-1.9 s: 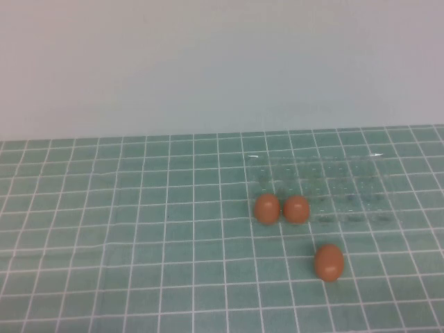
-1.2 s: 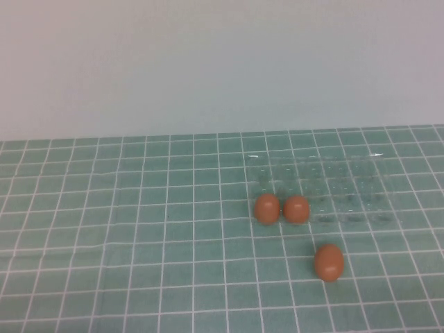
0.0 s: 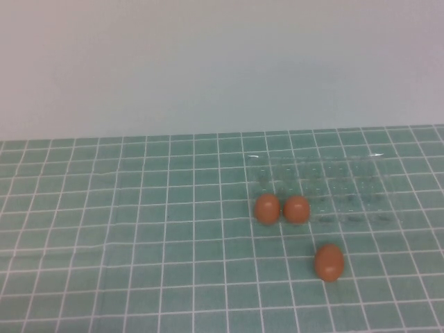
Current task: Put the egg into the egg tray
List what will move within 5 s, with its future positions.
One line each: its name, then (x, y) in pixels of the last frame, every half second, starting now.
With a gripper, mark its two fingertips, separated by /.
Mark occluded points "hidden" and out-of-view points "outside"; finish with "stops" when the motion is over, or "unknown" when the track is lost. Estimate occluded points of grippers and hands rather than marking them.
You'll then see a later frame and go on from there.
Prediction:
brown egg: (329, 262) (329, 262) (329, 262) (329, 262) (329, 262) (332, 265) (337, 269) (343, 273) (348, 268) (352, 262) (348, 239)
robot's right gripper: outside outside outside (390, 237)/(390, 237) (334, 234)/(361, 232) (313, 258)/(351, 256) (311, 254)/(346, 253) (321, 253)/(337, 251) (314, 257)/(346, 248) (333, 268)/(369, 251) (342, 265)/(364, 253)

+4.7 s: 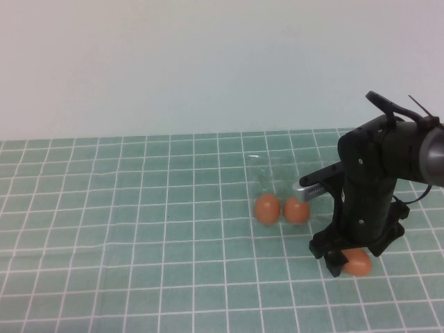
brown egg: (354, 260) (344, 225) (335, 190) (332, 168) (336, 167) (341, 165) (335, 181) (329, 197) (326, 205) (327, 207) (327, 209)
robot's right gripper: (335, 269)/(371, 250) (341, 262)/(361, 251) (317, 206)/(339, 196) (303, 157)/(324, 146) (295, 155)/(317, 145) (322, 169)/(346, 159) (319, 186)/(341, 176) (309, 206)/(330, 196) (309, 208)/(329, 197) (308, 208)/(332, 196) (307, 209)/(334, 195)

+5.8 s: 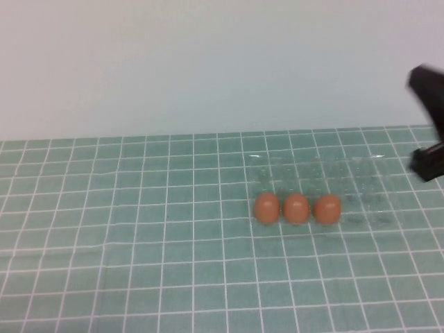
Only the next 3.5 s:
robot's right gripper: (414, 77)/(415, 77) outside outside outside outside outside stops

